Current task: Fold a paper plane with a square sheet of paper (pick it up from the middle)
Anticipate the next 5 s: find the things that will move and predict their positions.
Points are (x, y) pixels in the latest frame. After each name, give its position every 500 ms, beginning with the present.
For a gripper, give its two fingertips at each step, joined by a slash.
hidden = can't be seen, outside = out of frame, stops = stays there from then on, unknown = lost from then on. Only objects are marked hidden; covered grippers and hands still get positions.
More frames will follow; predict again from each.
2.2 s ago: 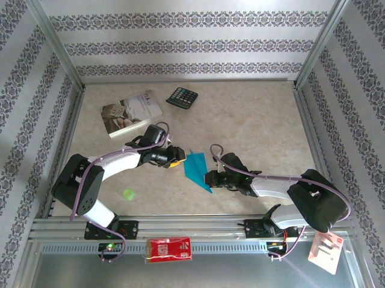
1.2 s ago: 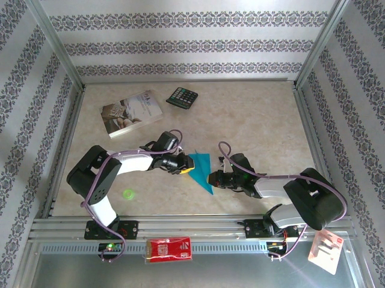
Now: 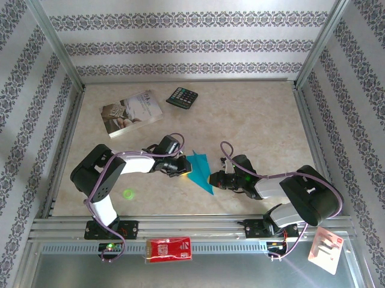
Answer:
robot's left gripper: (190, 172)/(191, 171) (189, 172)/(190, 172) (188, 173)/(190, 172) (188, 172)/(190, 172) (188, 166)/(191, 165) (202, 167)/(204, 166) (202, 166)/(204, 166) (200, 166)/(202, 165) stops

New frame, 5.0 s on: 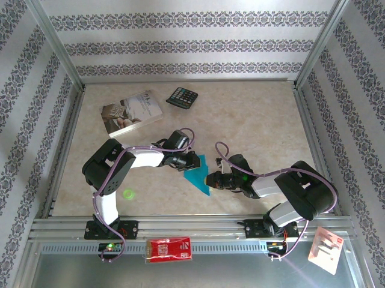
robot's right gripper: (204, 182)/(204, 182) (203, 182)/(204, 182) (203, 182)/(205, 182) (201, 179)/(203, 180) (204, 182)/(206, 183) (204, 186)/(205, 186) (205, 186)/(208, 187) (208, 186)/(209, 186) (207, 188)/(207, 188) stops

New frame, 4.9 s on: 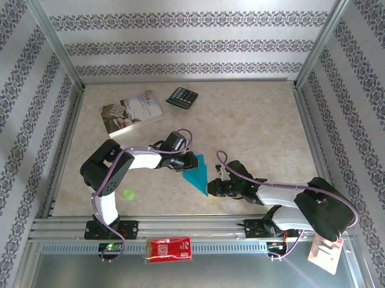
robot's left gripper: (196, 166)/(197, 166) (195, 167)/(197, 166) (195, 167)/(197, 166) (195, 166)/(196, 166) (195, 166)/(196, 166) (193, 167)/(196, 166) (194, 164)/(198, 163) (199, 162)/(202, 161) (202, 160)/(205, 159) (196, 166)/(199, 165) (195, 167)/(198, 166)

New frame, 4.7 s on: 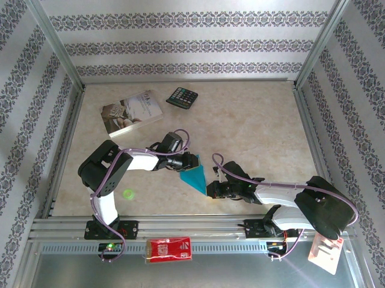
robot's left gripper: (195, 166)/(199, 165) (194, 167)/(197, 166) (199, 161)/(203, 160) (207, 161)/(211, 160) (199, 167)/(204, 166) stops
robot's right gripper: (206, 192)/(206, 192) (206, 192)/(206, 192) (206, 192)/(206, 192) (206, 192)/(206, 192) (206, 192)/(206, 192) (206, 192)/(206, 192) (206, 192)/(206, 192) (206, 192)/(206, 192) (206, 192)/(207, 192) (207, 186)/(209, 186) (200, 185)/(201, 185)

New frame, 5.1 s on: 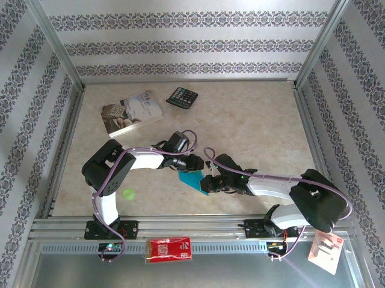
robot's right gripper: (201, 186)/(201, 186) (204, 188)/(205, 188) (199, 182)/(199, 182) (202, 184)/(202, 184) (201, 184)/(201, 184) (203, 187)/(203, 187) (206, 194)/(206, 194) (212, 194)/(212, 194) (201, 185)/(201, 185) (203, 187)/(203, 187) (203, 187)/(203, 187)

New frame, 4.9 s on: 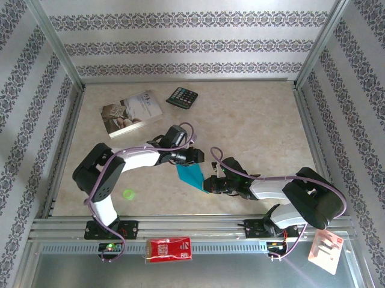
robot's left gripper: (199, 162)/(204, 161) (197, 176)/(197, 176) (202, 180)/(202, 180) (201, 182)/(201, 182) (201, 180)/(201, 180) (198, 174)/(198, 174) (192, 165)/(192, 165) (188, 158)/(188, 158) (182, 148)/(182, 148) (179, 152)/(182, 150) (184, 164)/(187, 162)
robot's right gripper: (203, 187)/(203, 187) (203, 187)/(203, 187) (203, 187)/(203, 187) (203, 187)/(203, 187) (203, 188)/(203, 188) (203, 188)/(203, 188) (203, 188)/(203, 188) (203, 188)/(203, 188) (203, 188)/(203, 188) (204, 180)/(207, 181) (202, 174)/(208, 174)

